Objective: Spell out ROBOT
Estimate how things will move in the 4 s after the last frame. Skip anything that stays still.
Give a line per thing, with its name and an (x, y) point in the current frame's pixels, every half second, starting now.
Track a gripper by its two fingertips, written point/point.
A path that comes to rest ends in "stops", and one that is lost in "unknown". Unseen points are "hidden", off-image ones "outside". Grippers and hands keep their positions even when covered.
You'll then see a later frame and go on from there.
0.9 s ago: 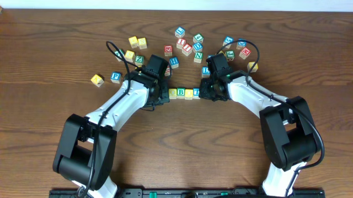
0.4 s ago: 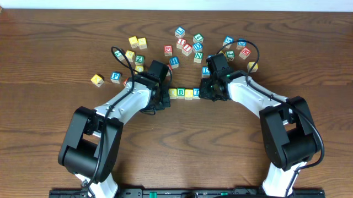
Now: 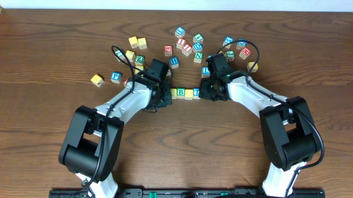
robot's left gripper: (162, 101)/(163, 101) (158, 98)/(159, 98) (78, 74)/(103, 63) (78, 74)/(103, 63) (78, 74)/(103, 63) (74, 100)/(103, 96) (82, 115)/(110, 112) stops
robot's right gripper: (204, 93)/(204, 93) (207, 94)/(207, 94) (229, 71)/(257, 70) (267, 88)/(299, 90) (256, 111)/(285, 112) stops

